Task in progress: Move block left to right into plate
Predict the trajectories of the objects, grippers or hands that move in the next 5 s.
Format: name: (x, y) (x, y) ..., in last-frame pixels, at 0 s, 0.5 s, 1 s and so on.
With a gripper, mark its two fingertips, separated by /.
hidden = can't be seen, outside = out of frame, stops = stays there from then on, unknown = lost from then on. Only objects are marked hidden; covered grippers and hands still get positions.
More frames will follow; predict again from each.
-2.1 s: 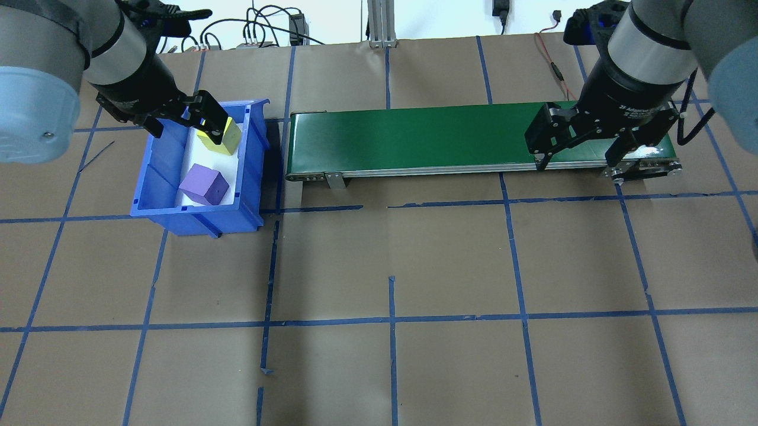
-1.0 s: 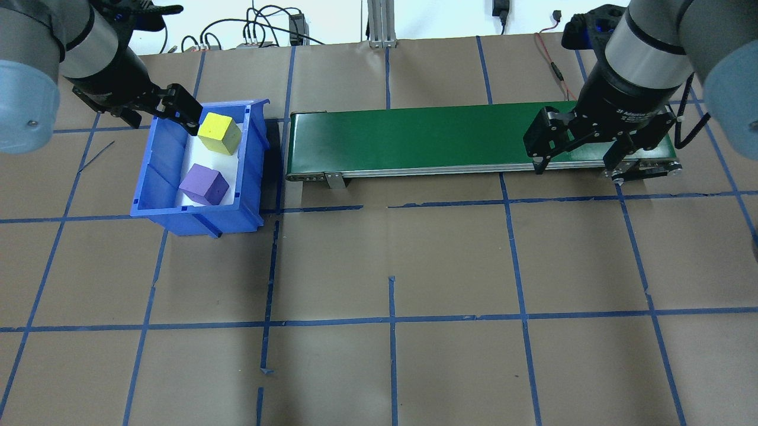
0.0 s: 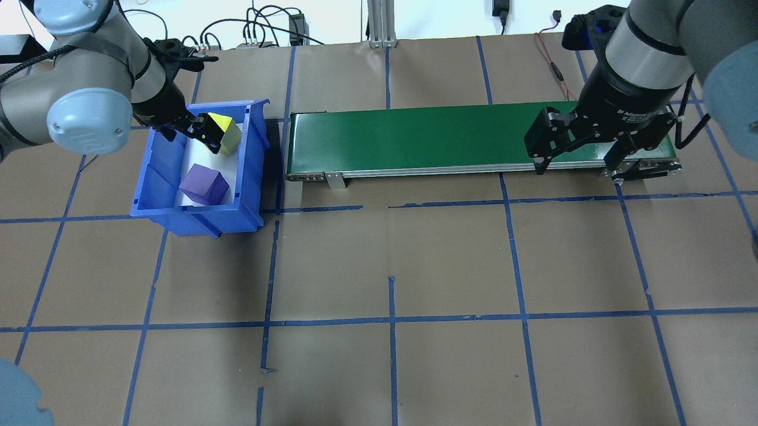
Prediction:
purple cube: (204, 185) (204, 185) (204, 185) (202, 182) (195, 166) (205, 126) (278, 102) (319, 121) (332, 127) (347, 125) (362, 125)
robot's left gripper: (177, 139)/(217, 151) (180, 153)/(218, 165) (187, 170)/(222, 181) (206, 190)/(215, 192) (187, 162)/(197, 165) (210, 106)/(223, 109) (282, 97)/(294, 99) (300, 117)/(340, 124) (294, 112)/(336, 119) (231, 104)/(276, 110) (172, 113)/(216, 120)
robot's right gripper: (540, 168)/(606, 165) (540, 168)/(606, 165) (539, 168)/(605, 165) (539, 169)/(604, 166) (538, 169)/(604, 166) (538, 169)/(604, 165) (538, 169)/(604, 165) (539, 169)/(605, 166) (540, 169)/(606, 166) (549, 164)/(615, 160) (570, 120)/(634, 117)

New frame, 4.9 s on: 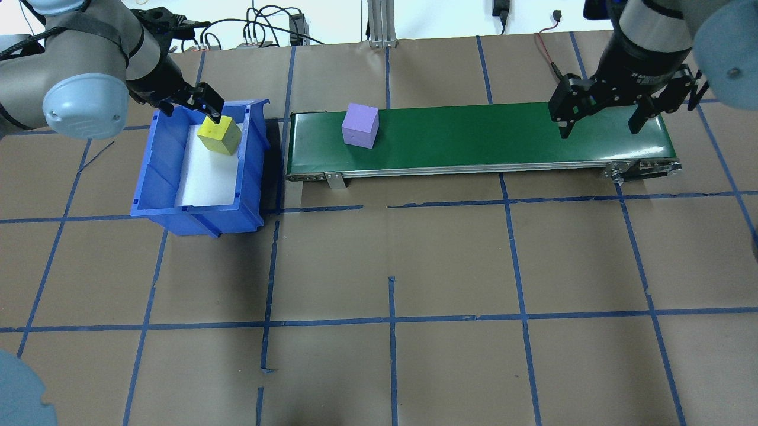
purple cube: (360, 125) (374, 124) (389, 124) (408, 123) (424, 123) (439, 122) (455, 122) (471, 121) (487, 121) (502, 120) (514, 119)
yellow cube: (219, 134) (219, 134) (219, 134) (219, 134) (213, 105) (250, 81) (309, 110) (322, 128) (333, 133) (346, 132) (358, 131)
robot's left gripper: (173, 111)/(217, 118) (183, 119)/(221, 131) (194, 124)/(228, 135) (208, 132)/(225, 138) (199, 104)/(217, 111) (239, 78)/(260, 85) (295, 109)/(317, 117) (290, 110)/(329, 124) (244, 100)/(291, 116) (178, 135)/(232, 149) (154, 135)/(216, 137)
robot's right gripper: (564, 134)/(629, 130) (580, 89)/(638, 89) (562, 93)/(611, 96) (561, 100)/(605, 106) (555, 100)/(594, 110) (551, 104)/(588, 112) (549, 100)/(585, 107) (547, 97)/(582, 105) (547, 90)/(583, 102) (544, 89)/(579, 104) (541, 93)/(575, 108)

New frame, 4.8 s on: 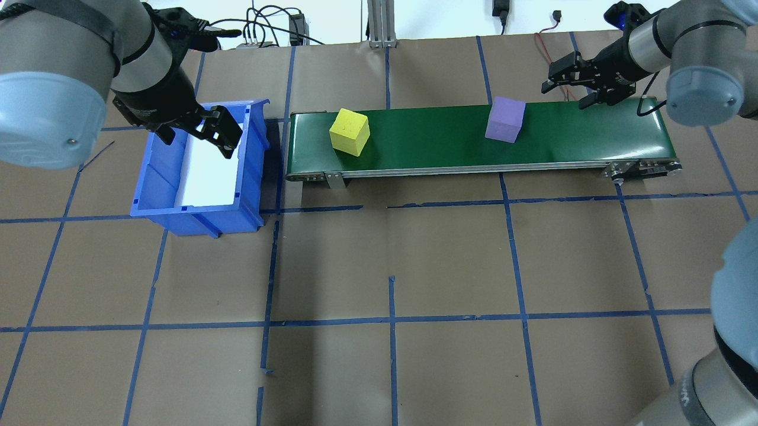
purple cube: (506, 120) (524, 118) (543, 117) (560, 117) (588, 119) (659, 117) (741, 154) hidden hidden hidden hidden
yellow cube: (349, 131) (368, 131) (387, 130) (404, 129) (419, 129) (435, 128) (448, 128) (463, 127) (480, 126) (499, 125) (514, 125)
robot's left gripper: (163, 142)/(222, 149) (150, 124)/(212, 128) (151, 123)/(212, 129) (150, 127)/(210, 134) (138, 127)/(199, 132) (143, 135)/(202, 140) (148, 141)/(207, 144) (153, 149)/(212, 152) stops
robot's right gripper: (542, 91)/(576, 107) (541, 94)/(575, 109) (540, 98)/(573, 113) (543, 101)/(570, 112) (566, 111)/(581, 115) (641, 108)/(659, 109) (755, 149)/outside outside outside outside (740, 132)/outside

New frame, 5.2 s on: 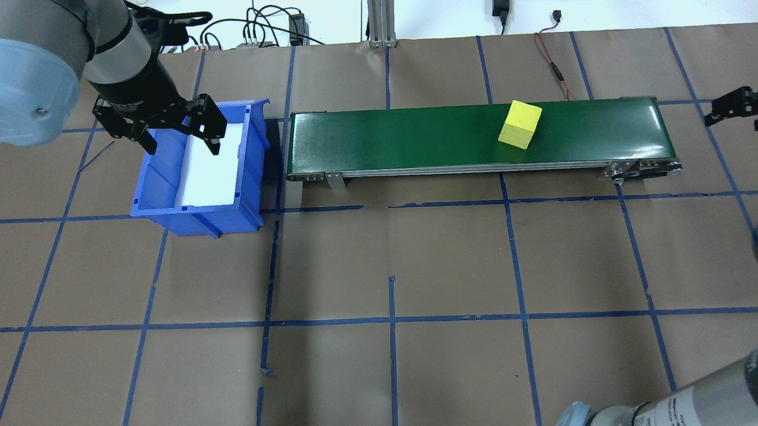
yellow cube: (520, 124) (537, 123) (553, 123) (568, 122) (585, 121) (595, 122) (638, 127) hidden hidden hidden hidden
robot's right gripper: (704, 120)/(750, 126) (635, 90)/(673, 106) (583, 68)/(618, 91) (571, 88)/(606, 109) (572, 95)/(608, 115) (580, 116)/(596, 124) (632, 124)/(651, 127) outside outside outside outside

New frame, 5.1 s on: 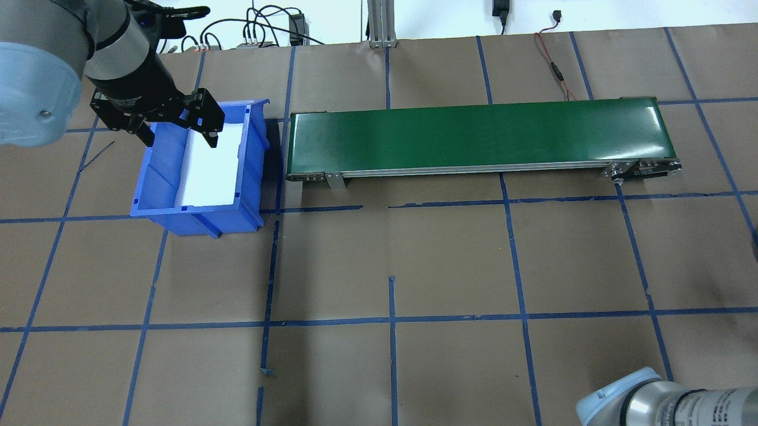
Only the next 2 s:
robot's right gripper: outside (703, 205)/(756, 223) (602, 144)/(656, 158) (564, 96)/(630, 100) (524, 136)/(588, 134)

